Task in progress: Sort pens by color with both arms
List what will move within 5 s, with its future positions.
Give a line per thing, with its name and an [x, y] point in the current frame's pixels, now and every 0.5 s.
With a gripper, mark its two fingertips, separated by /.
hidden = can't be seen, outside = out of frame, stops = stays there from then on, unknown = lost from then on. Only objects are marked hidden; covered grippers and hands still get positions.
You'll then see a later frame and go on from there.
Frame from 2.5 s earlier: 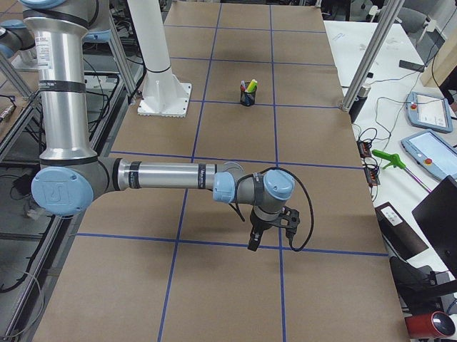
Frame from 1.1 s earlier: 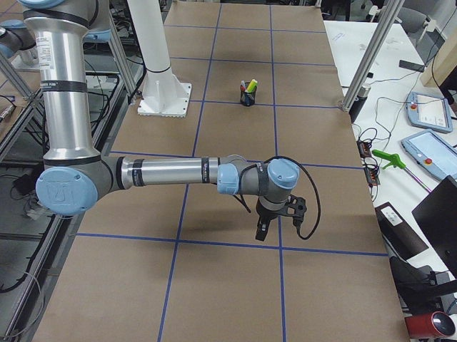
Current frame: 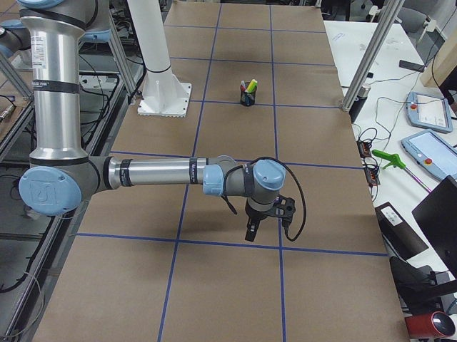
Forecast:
robot's right gripper: [255, 214]/[249, 237] [255, 210]/[250, 233] [278, 185]/[278, 207] [293, 149]/[293, 168] [287, 114]/[282, 129] [261, 90]/[259, 103] [249, 79]/[244, 90] [246, 67]/[236, 76] [246, 72]/[234, 78] [247, 75]/[237, 80] [249, 76]/[239, 81]

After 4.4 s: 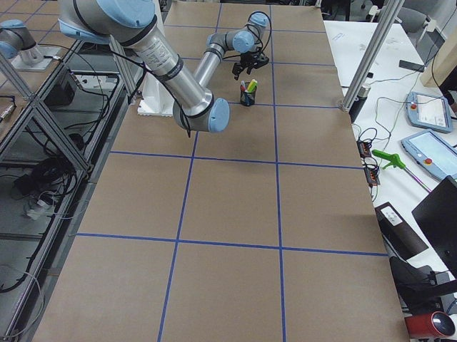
robot's right gripper: [247, 74]/[236, 80] [248, 77]/[239, 82] [248, 77]/[239, 81] [244, 79]/[237, 82] [244, 81]/[238, 84] stops

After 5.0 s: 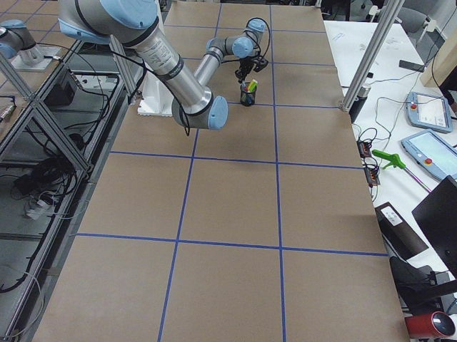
blue pen: [246, 93] [252, 78] [254, 66] [257, 60] [259, 60] [258, 64] [258, 68] [260, 73] [268, 80] [276, 87] [291, 101]
white marker with red cap: [246, 93] [254, 88] [255, 88] [256, 88] [256, 88] [256, 88] [256, 88] [255, 88] [254, 89] [252, 90] hidden
robot's left gripper: outside outside outside outside outside [288, 2]/[294, 6] [288, 6]/[293, 10] [288, 7]/[294, 10] [288, 13]/[293, 17] [287, 20]/[294, 25] [283, 30]/[291, 35]
robot's right gripper: [242, 82]/[240, 83] [248, 68]/[246, 69] [247, 52]/[245, 54] [251, 48]/[249, 49] [252, 51]/[251, 53] [250, 54]/[249, 56] [250, 60]/[249, 62] [251, 65]/[250, 67] [252, 62]/[250, 64] [265, 70]/[263, 72] [285, 98]/[285, 100]

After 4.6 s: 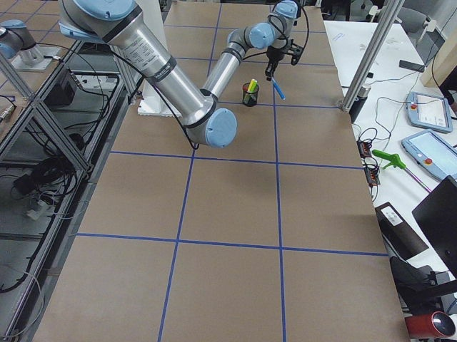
blue pen: [278, 88] [296, 106] [314, 123] [309, 128] [303, 127] [298, 128] [293, 131] stops
robot's left gripper: [286, 22]/[293, 27] [280, 36]/[289, 41] [259, 62]/[269, 68] [240, 79]/[249, 86] [236, 84]/[245, 90] [240, 87]/[247, 92] [242, 89]/[247, 92] [244, 90]/[246, 91] [243, 82]/[245, 84] [250, 73]/[252, 74] [273, 83]/[275, 84]
robot's right gripper: [270, 79]/[269, 82] [288, 104]/[289, 106] [304, 120]/[305, 122] [299, 122]/[299, 125] [293, 122]/[292, 124] [289, 119]/[289, 122] [295, 114]/[295, 125] [306, 133]/[303, 148] [317, 130]/[312, 145] [317, 125]/[315, 140] [308, 126]/[309, 140]

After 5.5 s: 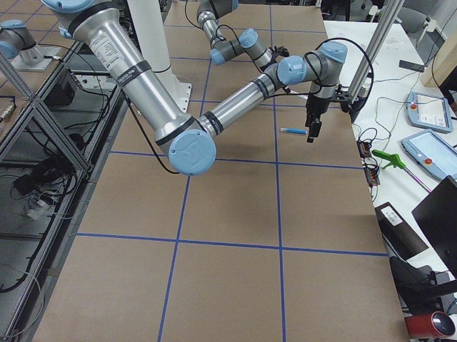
robot's left gripper: [287, 92]/[288, 93] [292, 96]/[293, 97] [289, 89]/[294, 93] [285, 63]/[289, 69] [271, 35]/[273, 42] [267, 24]/[267, 31] [268, 13]/[267, 21] [265, 8]/[263, 15] [265, 5]/[263, 13] stops
robot's right gripper: [307, 128]/[309, 142] [308, 130]/[311, 145] [308, 129]/[310, 144] [304, 119]/[303, 133] [301, 87]/[294, 99] [278, 72]/[275, 81] [266, 71]/[268, 79] [260, 79]/[265, 86] [256, 79]/[261, 86] [255, 85]/[259, 90] [254, 88]/[258, 94]

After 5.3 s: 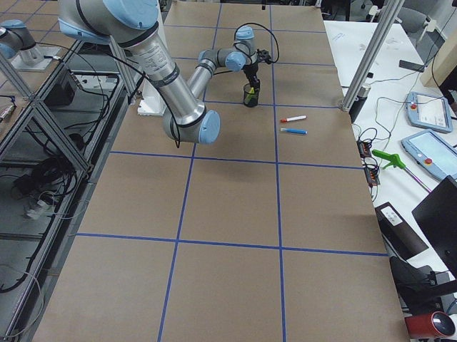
green highlighter: [252, 92] [252, 92] [252, 92] [253, 91] [252, 91] [252, 91] [256, 85] [260, 79] [264, 73] [283, 73] [301, 73]
robot's left gripper: [265, 4]/[263, 11] [264, 4]/[262, 11] [265, 4]/[263, 10] [265, 4]/[263, 10] [265, 4]/[263, 10] [265, 3]/[263, 10] [265, 3]/[263, 10] [268, 2]/[267, 9] [274, 3]/[276, 8] [275, 18]/[278, 24] [267, 48]/[270, 54]
robot's right gripper: [252, 87]/[256, 92] [253, 88]/[256, 91] [254, 84]/[257, 88] [257, 84]/[260, 88] [258, 83]/[260, 87] [257, 84]/[260, 88] [258, 85]/[259, 86] [261, 76]/[262, 78] [272, 62]/[273, 65] [306, 59]/[307, 61] [323, 62]/[324, 65]

